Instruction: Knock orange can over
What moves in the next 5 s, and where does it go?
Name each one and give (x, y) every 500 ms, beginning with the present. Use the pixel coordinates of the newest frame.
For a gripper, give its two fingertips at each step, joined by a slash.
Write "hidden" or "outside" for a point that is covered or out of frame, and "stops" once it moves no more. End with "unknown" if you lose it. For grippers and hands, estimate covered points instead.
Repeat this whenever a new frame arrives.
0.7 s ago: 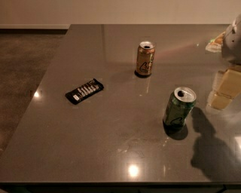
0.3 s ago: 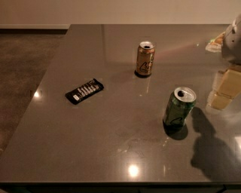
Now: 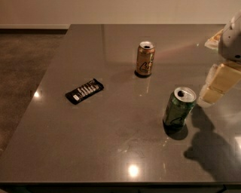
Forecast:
orange can: (145, 59) (145, 59) (145, 59) (145, 59) (145, 59) (145, 59) (145, 59) (145, 59) (146, 58) (147, 56) (150, 52)
robot gripper: (201, 104)/(206, 44) (184, 86)/(199, 38) (168, 73)/(191, 33) (155, 65)/(181, 31) (146, 63)/(171, 32) (140, 63)/(163, 33) (135, 63)/(157, 35) (134, 62)/(151, 42) (137, 59)/(146, 46) (140, 56)/(145, 48) (143, 52)/(148, 44)

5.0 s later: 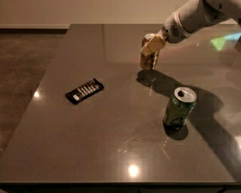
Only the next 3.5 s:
orange can: (150, 52) (152, 52) (152, 55) (150, 60) (148, 65) (147, 68) (132, 73) (118, 77)
robot gripper: (143, 52)/(148, 44) (147, 54)/(151, 46) (147, 59)/(150, 50) (145, 64)/(148, 55) (143, 70)/(146, 60) (143, 73)/(145, 64) (143, 78)/(145, 59) (143, 83)/(145, 54)

